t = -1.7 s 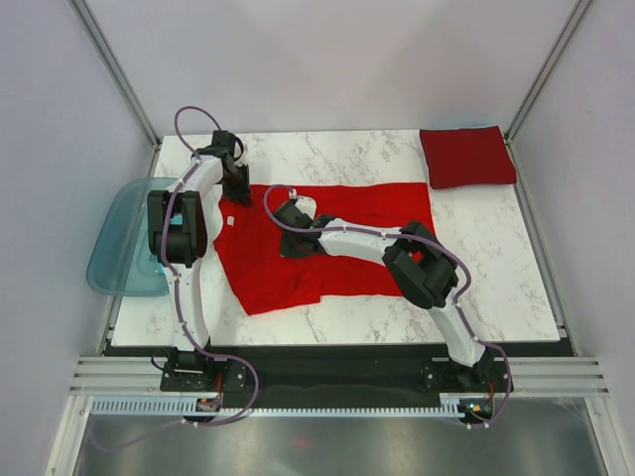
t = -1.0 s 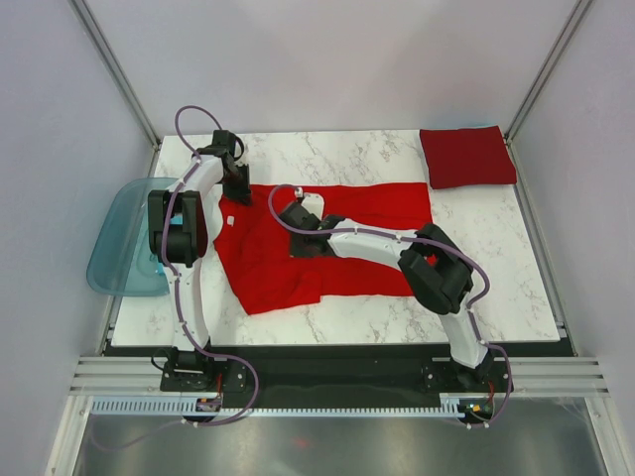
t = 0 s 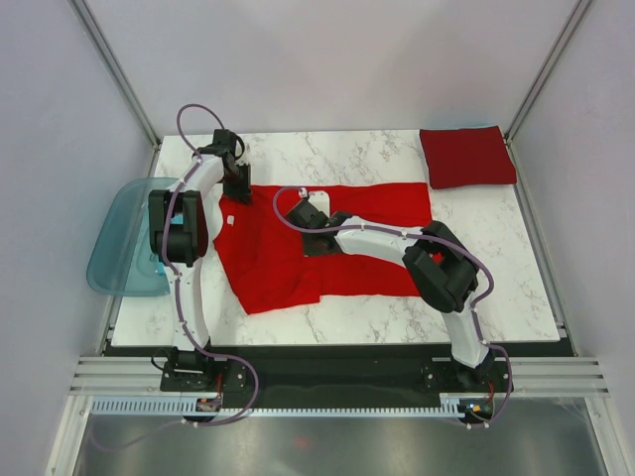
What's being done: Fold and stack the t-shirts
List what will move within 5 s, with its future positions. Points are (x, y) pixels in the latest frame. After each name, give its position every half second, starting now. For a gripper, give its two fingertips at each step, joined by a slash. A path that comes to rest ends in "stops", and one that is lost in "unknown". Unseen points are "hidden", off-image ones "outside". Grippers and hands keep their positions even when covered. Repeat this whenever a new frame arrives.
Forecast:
robot's left gripper: (247, 203)/(251, 203) (247, 202)/(251, 202) (247, 200)/(252, 200) (247, 204)/(251, 204) (244, 204)/(249, 203) (244, 203)/(249, 203) (244, 203)/(249, 202) (244, 202)/(249, 202) (240, 201)/(247, 201) (253, 254)/(261, 251) (254, 257)/(263, 254)
robot's right gripper: (314, 249)/(314, 249) (314, 247)/(317, 246) (275, 246)/(283, 244) (255, 257)/(264, 254) (258, 256)/(267, 253) (259, 262)/(266, 259) (264, 262)/(264, 262) (269, 263)/(269, 263) (281, 245)/(288, 243) (307, 226)/(315, 224) (306, 244)/(314, 242)

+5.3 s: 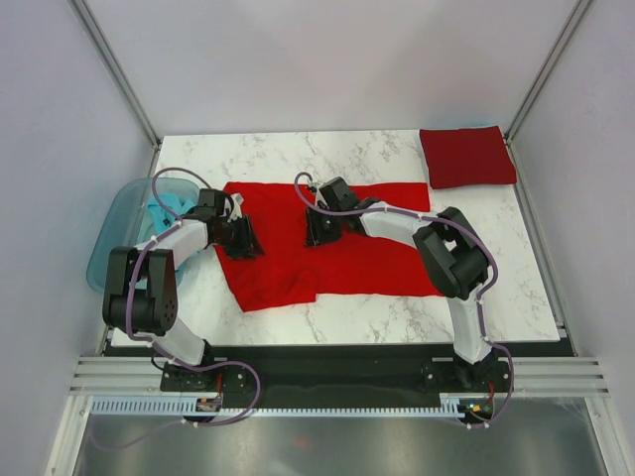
robot's left gripper: (256, 256)/(263, 253) (259, 258)/(265, 255) (262, 260)/(262, 260) (253, 255)/(253, 255) (254, 260)/(259, 258) (258, 259)/(258, 259) (254, 255)/(254, 255) (248, 257)/(248, 257) (243, 263)/(243, 263) (257, 257)/(266, 257) (282, 291)/(293, 295)
robot's right gripper: (306, 246)/(313, 244) (306, 247)/(312, 246) (310, 248)/(310, 248) (307, 248)/(307, 248) (306, 249)/(306, 249) (307, 250)/(307, 250) (306, 250)/(306, 250) (305, 255)/(305, 255) (303, 254)/(308, 254) (340, 243)/(347, 243) (380, 247)/(387, 248)

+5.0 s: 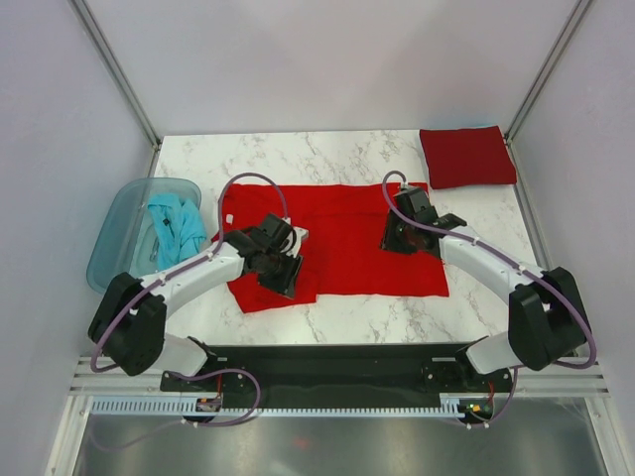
bright red t-shirt: (326, 243) (326, 243) (326, 243) (326, 243) (326, 243) (326, 242) (326, 241) (326, 240) (327, 239) (327, 236) (325, 227)
robot's left gripper: (282, 291)/(293, 295) (277, 294)/(285, 297) (276, 294)/(278, 295) (276, 291)/(276, 291) (268, 272)/(268, 272) (264, 260)/(264, 260) (259, 257)/(259, 257) (256, 256)/(256, 256) (256, 256)/(256, 256) (248, 237)/(248, 237) (233, 203)/(233, 203)
robot's right gripper: (380, 247)/(387, 248) (380, 244)/(388, 245) (390, 241)/(397, 244) (396, 238)/(404, 241) (420, 239)/(428, 245) (440, 277)/(447, 284) (443, 288)/(449, 294) (445, 287)/(451, 294) (447, 292)/(447, 292) (448, 280)/(448, 280) (439, 243)/(439, 243)

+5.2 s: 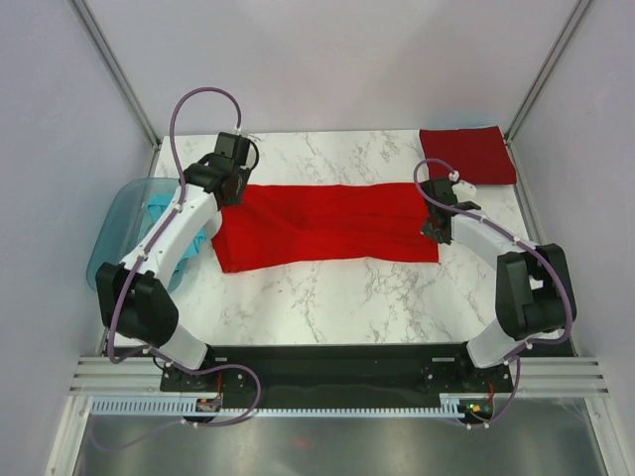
robot's left gripper: (227, 195)/(227, 195) (228, 195)/(228, 195) (229, 189)/(229, 189) (227, 189)/(227, 189) (230, 184)/(230, 184) (232, 184)/(232, 184) (235, 178)/(235, 178) (243, 176)/(243, 176) (257, 166)/(257, 166) (266, 161)/(266, 161) (269, 163)/(272, 165)
robot's right gripper: (435, 236)/(435, 236) (437, 225)/(437, 225) (435, 220)/(435, 220) (433, 222)/(433, 222) (434, 219)/(434, 219) (431, 217)/(435, 219) (426, 234)/(428, 235) (426, 238)/(429, 239) (420, 211)/(424, 213) (418, 211)/(422, 213) (415, 210)/(419, 212)

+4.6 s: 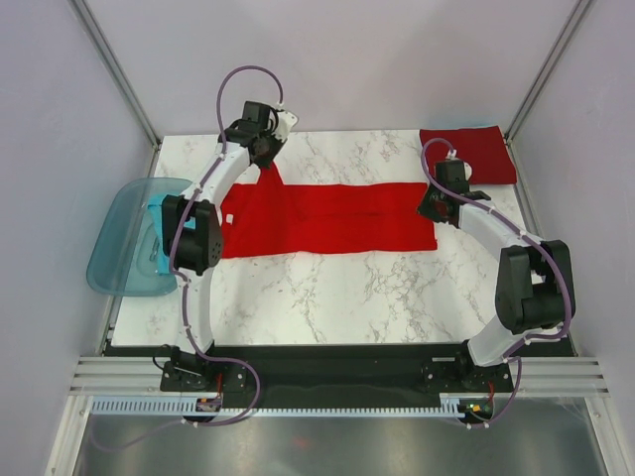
bright red t-shirt: (324, 217) (325, 218) (325, 218) (335, 224) (343, 230) (348, 234) stops
robot's left gripper: (268, 161)/(268, 161) (267, 161)/(272, 165) (269, 204)/(276, 206) (257, 226)/(265, 227) (260, 242)/(268, 243) (280, 195)/(288, 195) (276, 201)/(283, 200) (275, 199)/(283, 198) (291, 191)/(298, 189) (291, 201)/(298, 199) (288, 200)/(295, 199)
robot's right gripper: (418, 211)/(422, 213) (412, 210)/(416, 212) (412, 229)/(416, 231) (423, 242)/(427, 244) (444, 275)/(448, 278) (454, 225)/(459, 228) (462, 240)/(467, 242) (462, 230)/(468, 234) (364, 164)/(370, 164) (326, 183)/(331, 183) (316, 186)/(316, 186)

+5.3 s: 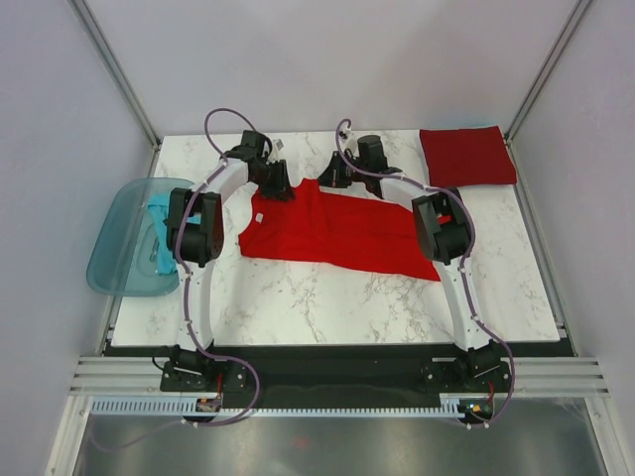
robot's left gripper: (288, 199)/(294, 197) (275, 178)/(283, 177) (276, 197)/(284, 196) (280, 209)/(287, 207) (285, 204)/(285, 204) (285, 187)/(285, 187) (289, 176)/(289, 176) (287, 191)/(287, 191) (281, 215)/(281, 215) (278, 231)/(278, 231) (277, 223)/(277, 223)
robot's right gripper: (315, 184)/(315, 184) (302, 209)/(302, 209) (309, 212)/(312, 211) (304, 198)/(312, 194) (305, 200)/(305, 200) (317, 196)/(317, 196) (326, 187)/(326, 187) (330, 195)/(330, 195) (325, 224)/(330, 223) (311, 219)/(318, 217) (332, 237)/(334, 236)

